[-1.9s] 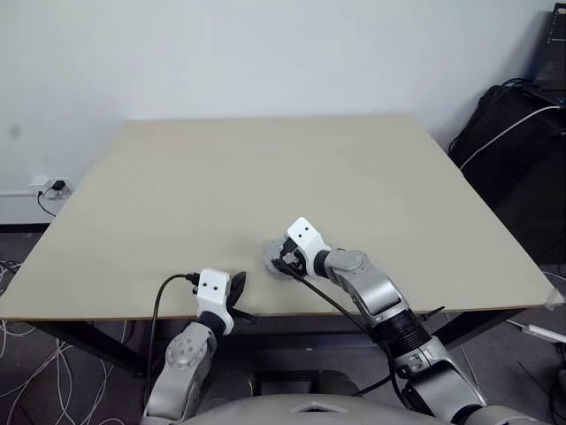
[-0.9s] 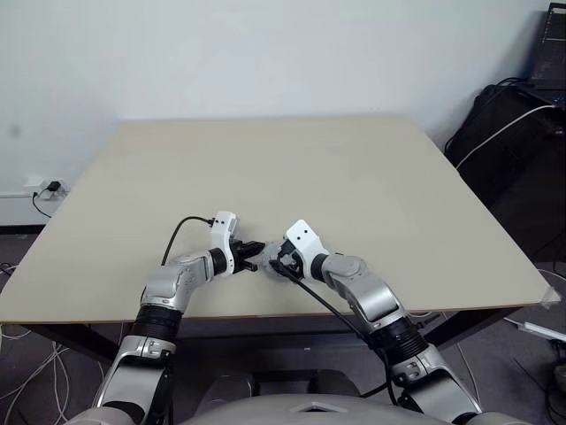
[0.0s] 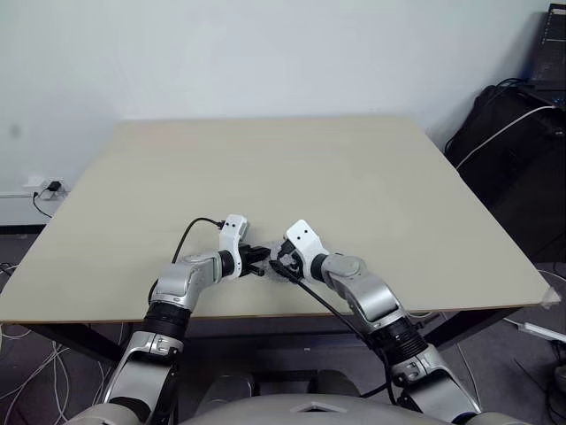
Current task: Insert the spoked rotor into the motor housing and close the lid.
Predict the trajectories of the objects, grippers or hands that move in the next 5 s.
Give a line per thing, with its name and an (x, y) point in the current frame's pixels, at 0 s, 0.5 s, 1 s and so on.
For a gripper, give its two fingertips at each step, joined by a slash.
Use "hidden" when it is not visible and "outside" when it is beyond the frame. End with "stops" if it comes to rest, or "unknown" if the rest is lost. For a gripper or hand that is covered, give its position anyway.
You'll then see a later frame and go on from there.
gray round motor housing with lid: (285, 261) (286, 260) (286, 260) (283, 259) (280, 258) (278, 258) (277, 258) (276, 258) (271, 251) (266, 245) (256, 255)
left gripper: (269, 249)/(270, 252) (270, 250)/(271, 253) (271, 250)/(272, 253) (268, 249)/(269, 253) (264, 249)/(265, 253) (262, 249)/(262, 252) (260, 249)/(261, 252) (259, 247)/(261, 251) (250, 250)/(253, 254) (241, 252)/(245, 257) (239, 250)/(240, 260)
right gripper: (270, 261)/(293, 243) (289, 275)/(314, 254) (289, 258)/(297, 252) (286, 251)/(290, 249) (284, 249)/(287, 246) (281, 249)/(285, 246) (282, 254)/(285, 252) (282, 259)/(286, 256) (279, 252)/(283, 250) (277, 246)/(280, 244) (270, 255)/(273, 253)

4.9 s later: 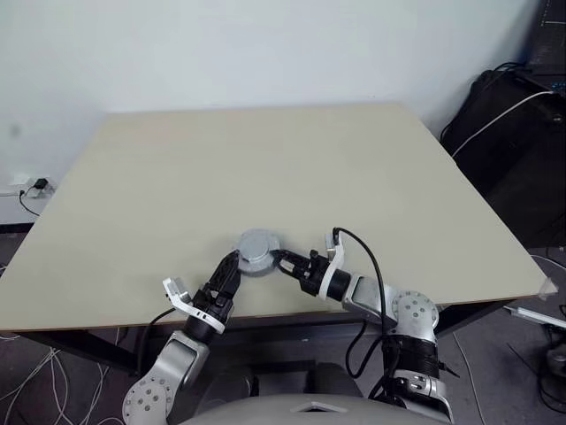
gray round motor housing with lid: (257, 252) (251, 265) (243, 265) (237, 266) (225, 234) (222, 210) (227, 214) (223, 227) (222, 231) (226, 229) (227, 228)
left gripper: (237, 250)/(240, 256) (245, 249)/(241, 275) (246, 251)/(238, 276) (241, 251)/(233, 275) (228, 221)/(224, 240) (225, 199)/(222, 215) (235, 198)/(229, 218) (230, 220)/(224, 235) (203, 243)/(213, 249) (165, 261)/(201, 258) (159, 257)/(200, 251)
right gripper: (271, 253)/(274, 251) (265, 264)/(269, 261) (259, 264)/(263, 261) (269, 256)/(273, 253) (285, 254)/(306, 244) (295, 253)/(326, 239) (297, 254)/(328, 241) (295, 257)/(325, 244) (305, 252)/(337, 242) (326, 241)/(361, 237) (341, 247)/(379, 247)

